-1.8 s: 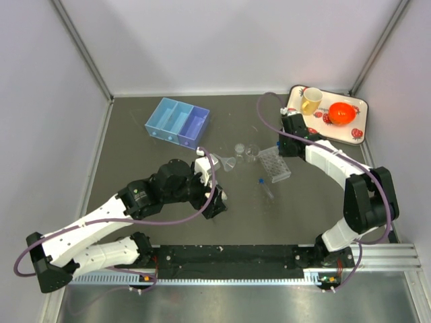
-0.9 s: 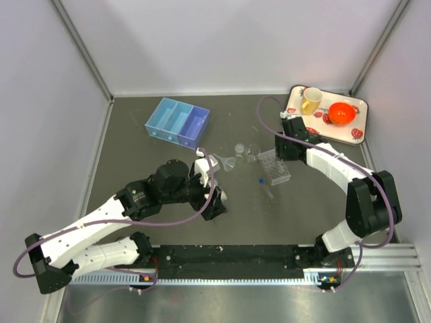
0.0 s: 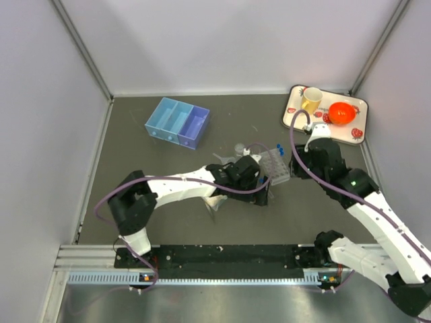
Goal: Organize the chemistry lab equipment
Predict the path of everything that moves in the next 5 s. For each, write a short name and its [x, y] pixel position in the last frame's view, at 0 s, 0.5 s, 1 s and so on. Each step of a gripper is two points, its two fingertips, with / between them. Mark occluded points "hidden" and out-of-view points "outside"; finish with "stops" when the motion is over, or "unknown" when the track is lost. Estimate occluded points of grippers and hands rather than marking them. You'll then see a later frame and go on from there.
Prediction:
blue-capped test tube: [266, 188] [266, 188] [266, 188] [265, 188] hidden hidden [238, 208] [240, 215] [240, 216] [239, 216] hidden
robot's left gripper: [245, 198]/[267, 204] [256, 195]/[278, 197] [257, 191]/[278, 192] [261, 193]/[267, 193] [252, 198]/[253, 198] [234, 209]/[234, 209] [232, 214]/[233, 214] [236, 220]/[236, 220] [237, 222]/[237, 222] [235, 216]/[236, 221] [217, 192]/[231, 209]
robot's right gripper: [291, 164]/[305, 162] [297, 165]/[311, 164] [299, 168]/[312, 168] [298, 169]/[310, 169] [295, 170]/[307, 170] [287, 176]/[298, 174] [259, 194]/[264, 190] [250, 211]/[251, 205] [245, 213]/[246, 208] [245, 208]/[245, 208] [249, 190]/[249, 189]

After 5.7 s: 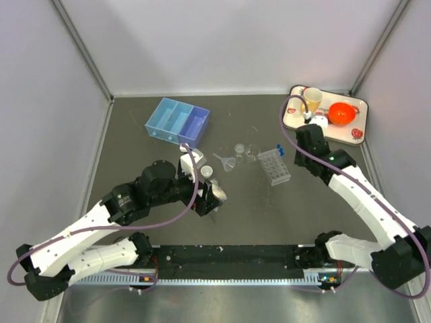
robot's right gripper: [302, 156]/[303, 156] [296, 155]/[297, 155] [288, 155]/[289, 155] [287, 155]/[287, 155] [287, 157]/[288, 157] [286, 160]/[287, 160] [283, 159]/[290, 160] [272, 162]/[285, 161] [261, 175]/[274, 172] [251, 174]/[263, 172] [254, 169]/[266, 167]

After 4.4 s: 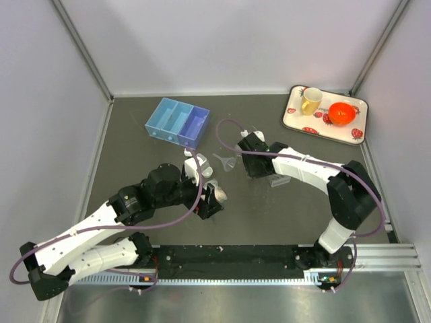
clear test tube rack: [275, 168] [276, 168] [280, 167] [288, 167] [302, 167] [317, 168] [325, 169] stops
robot's left gripper: [206, 192]/[223, 206] [205, 193]/[222, 207] [205, 192]/[222, 207] [206, 193]/[223, 207] [206, 193]/[223, 207] [205, 192]/[222, 207] [205, 193]/[221, 208] [198, 188]/[217, 200] [181, 149]/[204, 152] [177, 126]/[196, 124] [175, 122]/[192, 120]
robot's right gripper: [253, 176]/[264, 173] [254, 170]/[265, 168] [255, 165]/[266, 164] [263, 163]/[274, 163] [276, 166]/[289, 167] [292, 167]/[305, 169] [299, 167]/[313, 170] [291, 163]/[305, 166] [273, 155]/[290, 154] [271, 160]/[288, 158] [268, 165]/[285, 162]

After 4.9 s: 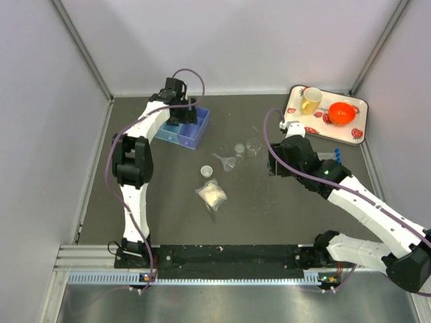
blue three-compartment organizer: [177, 122] [177, 122] [172, 132] [172, 146] [185, 159] [197, 168] [207, 176] [205, 177] [201, 168] [201, 164] [202, 164]
clear plastic funnel: [226, 162] [226, 162] [226, 162] [226, 162] [226, 162] [231, 163] [240, 166] stops
small white cup: [207, 172] [207, 172] [207, 172] [207, 172] [217, 178] [226, 190] [236, 201] stops
plastic bag with cream-colored contents: [212, 195] [212, 195] [212, 195] [212, 195] [212, 195] [213, 202] [217, 211] stops
robot's left gripper: [177, 124]/[195, 123] [177, 128]/[189, 127] [181, 140]/[182, 140] [184, 154]/[184, 154] [196, 164]/[197, 164] [207, 176]/[208, 176] [220, 186]/[221, 186] [217, 183]/[218, 183] [208, 174]/[209, 174] [211, 170]/[224, 166] [207, 160]/[222, 157]
robot's right gripper: [269, 164]/[286, 162] [265, 165]/[282, 163] [264, 170]/[280, 168] [265, 174]/[281, 171] [272, 180]/[287, 177] [275, 182]/[291, 180] [277, 186]/[293, 184] [277, 187]/[293, 185] [275, 187]/[291, 185] [273, 186]/[291, 183] [269, 178]/[287, 176]

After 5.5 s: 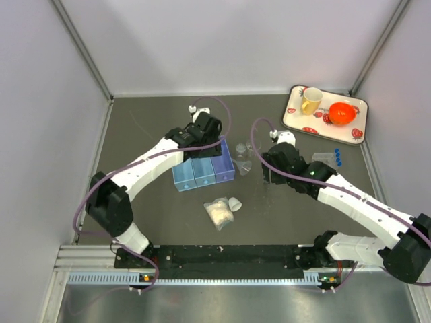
clear glass beaker: [253, 147] [253, 147] [253, 147] [253, 147] [253, 147] [253, 147] [253, 147] [253, 147] [253, 147] [256, 145] [244, 134]
robot's left gripper: [202, 153]/[217, 152] [206, 165]/[214, 165] [208, 165]/[208, 165] [200, 168]/[201, 168] [203, 175]/[203, 175] [201, 174]/[208, 178] [191, 155]/[212, 165] [175, 144]/[200, 151] [173, 160]/[197, 166] [175, 163]/[198, 169] [177, 165]/[200, 171]
robot's right gripper: [265, 174]/[283, 171] [265, 173]/[284, 170] [265, 173]/[283, 170] [266, 175]/[284, 172] [266, 176]/[284, 173] [265, 177]/[283, 174] [262, 157]/[282, 155] [265, 136]/[282, 137] [259, 144]/[271, 144] [261, 145]/[262, 145] [253, 130]/[254, 130]

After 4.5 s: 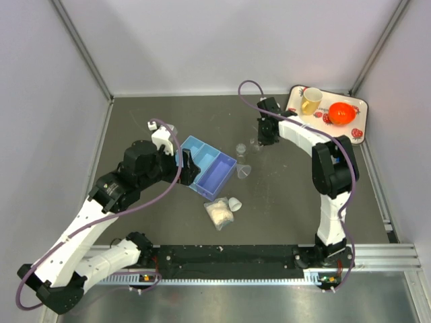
clear glass beaker: [256, 145] [243, 133] [225, 158] [215, 172] [210, 180] [210, 183] stops
robot's left gripper: [176, 163]/[199, 169] [177, 165]/[200, 171] [173, 166]/[196, 173] [166, 171]/[188, 179] [165, 173]/[187, 181] stops
robot's right gripper: [262, 145]/[263, 145] [251, 129]/[251, 129] [228, 155]/[229, 154] [214, 172]/[214, 171] [212, 175]/[212, 174] [214, 180]/[214, 180] [212, 184]/[214, 181] [209, 183]/[212, 179] [210, 157]/[219, 149] [234, 140]/[248, 135] [233, 147]/[246, 142]

